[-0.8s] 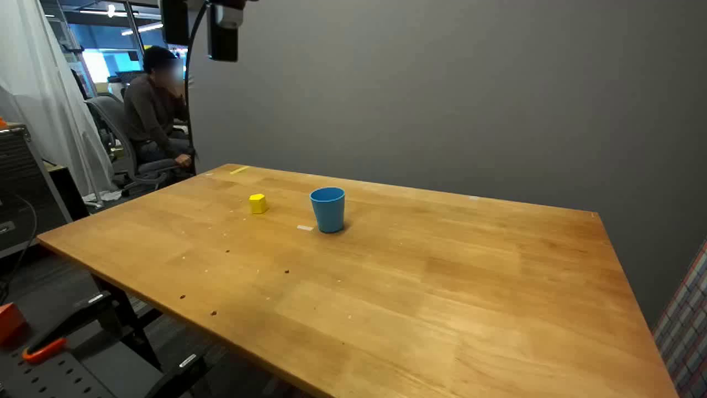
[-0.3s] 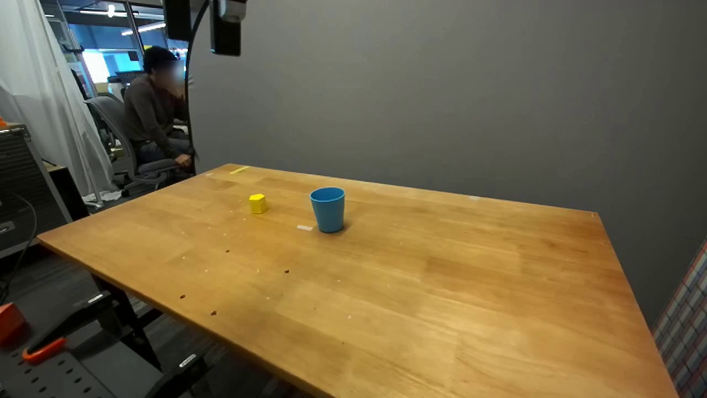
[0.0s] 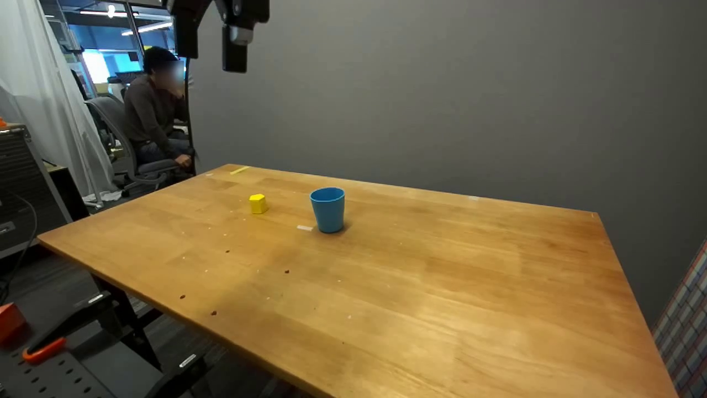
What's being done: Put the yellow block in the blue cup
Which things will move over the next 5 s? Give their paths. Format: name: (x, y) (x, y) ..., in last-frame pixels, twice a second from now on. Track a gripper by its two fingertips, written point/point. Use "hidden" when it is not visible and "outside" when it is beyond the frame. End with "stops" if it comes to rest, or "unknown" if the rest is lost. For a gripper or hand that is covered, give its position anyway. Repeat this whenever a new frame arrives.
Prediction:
yellow block: (257, 203) (257, 203) (257, 203) (257, 203) (257, 203) (257, 203) (278, 190) (300, 176) (321, 163) hidden hidden
gripper: (234, 72)/(189, 60) (245, 126)/(202, 119) (253, 171)/(217, 163) (274, 197)/(243, 191) (288, 204)/(258, 200) (278, 209)/(252, 204) (270, 210)/(258, 207) (304, 178)/(293, 176) (335, 169)/(324, 167) (344, 188)/(333, 186) (352, 175)/(327, 171)

